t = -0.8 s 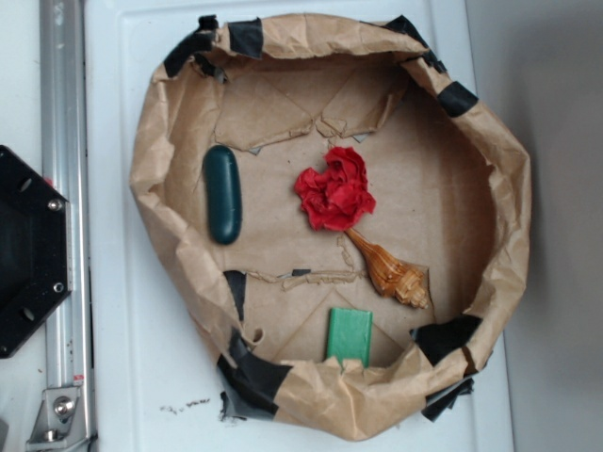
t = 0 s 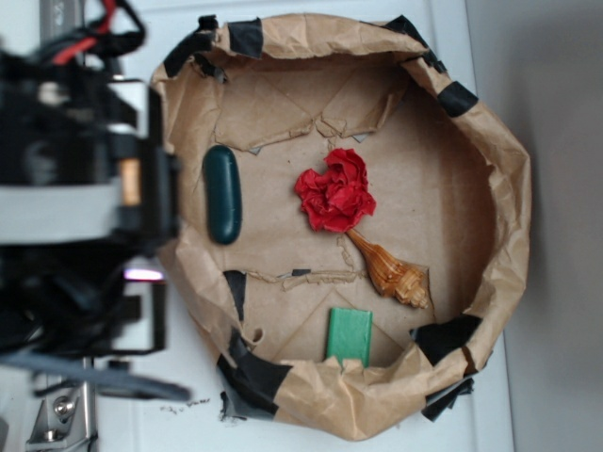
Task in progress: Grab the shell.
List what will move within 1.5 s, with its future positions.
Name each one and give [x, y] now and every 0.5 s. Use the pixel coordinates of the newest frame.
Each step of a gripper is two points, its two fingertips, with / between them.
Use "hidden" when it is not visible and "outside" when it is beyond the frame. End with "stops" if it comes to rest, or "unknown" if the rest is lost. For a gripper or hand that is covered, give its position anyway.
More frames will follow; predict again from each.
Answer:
green rectangular block: [349, 339] [349, 339] [349, 339] [334, 337]
black robot gripper: [132, 127]/[132, 315] [266, 160]/[259, 308] [400, 193]/[386, 301] [405, 247]/[377, 297]

